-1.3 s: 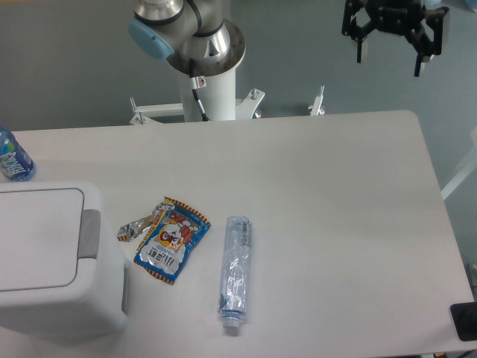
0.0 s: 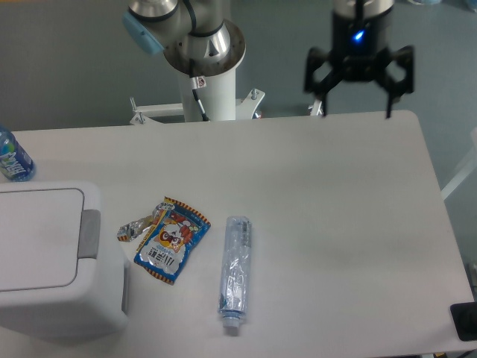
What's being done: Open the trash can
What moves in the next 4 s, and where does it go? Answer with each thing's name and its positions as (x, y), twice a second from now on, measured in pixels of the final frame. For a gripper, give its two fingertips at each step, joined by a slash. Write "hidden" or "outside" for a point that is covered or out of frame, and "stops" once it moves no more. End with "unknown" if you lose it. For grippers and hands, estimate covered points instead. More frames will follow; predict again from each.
gripper: (396, 111)/(336, 111) (297, 172)/(239, 173) (238, 210)/(180, 219) (196, 225)/(136, 228) (164, 234)/(103, 234) (160, 236)/(100, 236) (158, 238)/(98, 238) (159, 240)/(99, 240) (157, 239)/(95, 238)

